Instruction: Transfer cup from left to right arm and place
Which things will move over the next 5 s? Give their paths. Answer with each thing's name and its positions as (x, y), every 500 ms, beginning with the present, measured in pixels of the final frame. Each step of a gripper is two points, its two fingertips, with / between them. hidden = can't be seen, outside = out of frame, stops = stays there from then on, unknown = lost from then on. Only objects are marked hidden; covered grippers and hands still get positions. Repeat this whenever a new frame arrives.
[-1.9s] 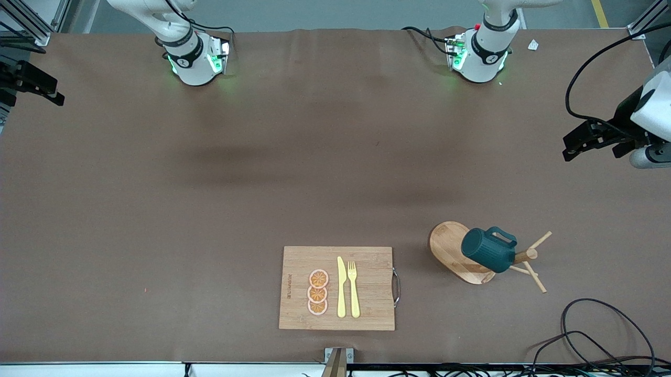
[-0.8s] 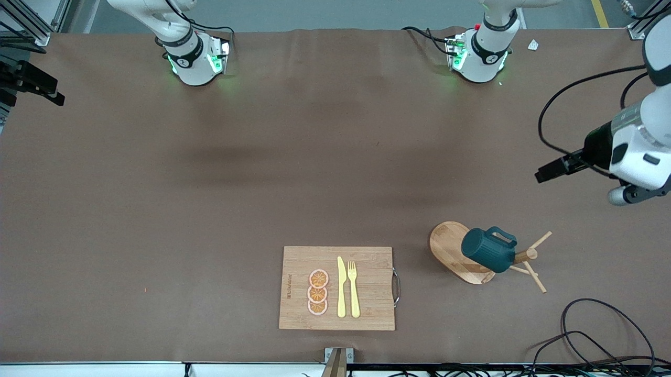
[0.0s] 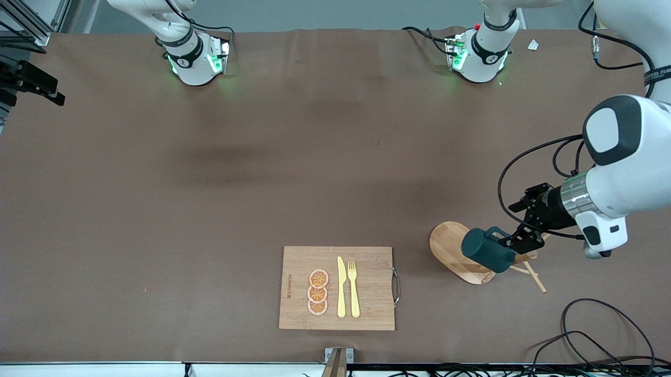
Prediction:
dark teal mug: (489, 249) (489, 249) (489, 249) (486, 250) (482, 250) (478, 239) (430, 211) (379, 198) (335, 190) (320, 190) (307, 190)
robot's left gripper: (503, 243)/(512, 211) (493, 253)/(501, 222) (490, 260)/(497, 229) (485, 265)/(492, 236) (477, 265)/(484, 239) (474, 256)/(481, 229) (424, 226)/(434, 198) (354, 197)/(376, 179) (314, 190)/(342, 182) (293, 185)/(319, 184) (294, 191)/(319, 191)
robot's right gripper: (17, 102)/(62, 102) (17, 102)/(62, 102) (17, 102)/(62, 102) (17, 102)/(62, 102) (18, 102)/(62, 102) (18, 102)/(62, 102) (18, 102)/(62, 102) (18, 102)/(62, 102) (19, 105)/(63, 104) (21, 109)/(65, 109) (19, 119)/(61, 121)

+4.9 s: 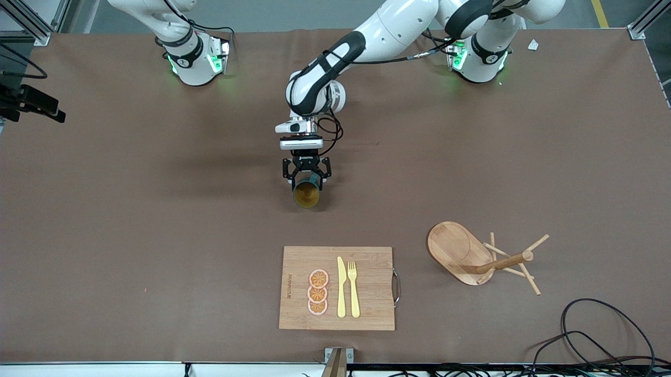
dark teal mug: (307, 191) (306, 185) (305, 181) (305, 181) (305, 181) (305, 181) (305, 181) (302, 181) (291, 182) (279, 182) (241, 189)
robot's left gripper: (295, 191)/(320, 191) (292, 185)/(318, 183) (286, 170)/(314, 163) (294, 172)/(326, 162) (364, 198)/(401, 190) (462, 182)/(505, 177) (543, 173)/(589, 174) (563, 165)/(608, 165) (564, 137)/(610, 136) (570, 136)/(616, 134) (565, 136)/(610, 135)
robot's right gripper: (20, 118)/(62, 119) (20, 126)/(61, 127) (42, 154)/(80, 156) (90, 167)/(125, 172) (179, 161)/(210, 172) (248, 159)/(277, 167) (268, 173)/(294, 179) (282, 173)/(303, 179) (293, 178)/(294, 179) (271, 184)/(272, 183) (230, 196)/(231, 195)

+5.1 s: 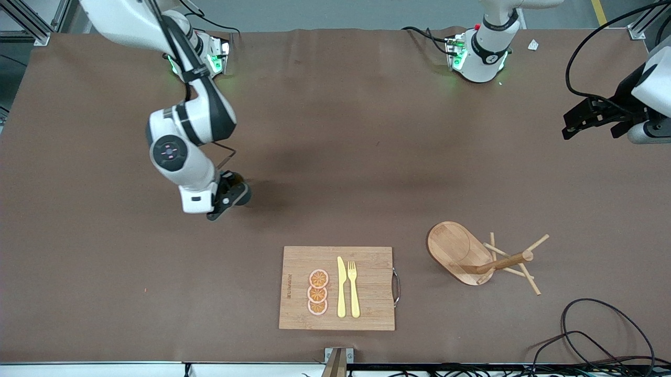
dark teal mug: (236, 190) (184, 194) (158, 197) (156, 199) stops
robot's right gripper: (224, 197)/(225, 196) (167, 204)/(168, 203) (148, 205)/(148, 204) (149, 209)/(149, 208) (147, 214)/(149, 204) (136, 213)/(147, 186) (100, 194)/(126, 171) (71, 169)/(108, 160) (49, 147)/(89, 149) (21, 133)/(66, 137) (31, 129)/(72, 132)

